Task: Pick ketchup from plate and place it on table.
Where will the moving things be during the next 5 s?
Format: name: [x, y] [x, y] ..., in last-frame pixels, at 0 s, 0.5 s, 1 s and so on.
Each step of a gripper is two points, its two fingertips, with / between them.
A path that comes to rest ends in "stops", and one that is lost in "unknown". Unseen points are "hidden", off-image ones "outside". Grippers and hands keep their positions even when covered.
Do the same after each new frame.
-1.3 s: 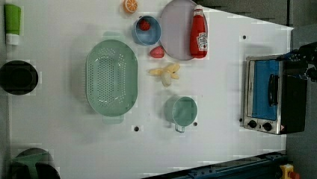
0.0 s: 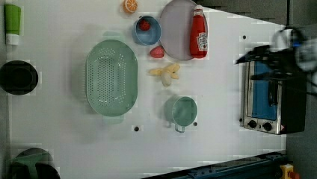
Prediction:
red ketchup bottle: [199, 34] [199, 34] [199, 34] [199, 34] [198, 34] [198, 32] [199, 32] [234, 31] [269, 46] [267, 70] [241, 85]
black robot gripper: [235, 62]/[250, 78] [214, 56]/[229, 66] [204, 47]/[219, 52] [192, 44]/[208, 48] [186, 41]/[199, 43] [186, 38]/[197, 38] [188, 38]/[199, 39] [221, 34]/[234, 36] [255, 50]/[266, 52] [254, 73]/[265, 75] [229, 88]/[241, 89]

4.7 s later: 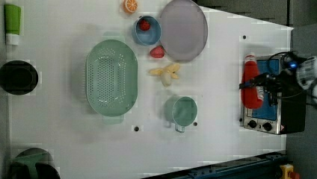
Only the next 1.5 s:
red ketchup bottle: [252, 83] [232, 87] [221, 90] [209, 90]
black robot gripper: [239, 87]/[252, 88] [221, 89]/[233, 91] [212, 93]/[224, 94] [212, 89]/[227, 94]

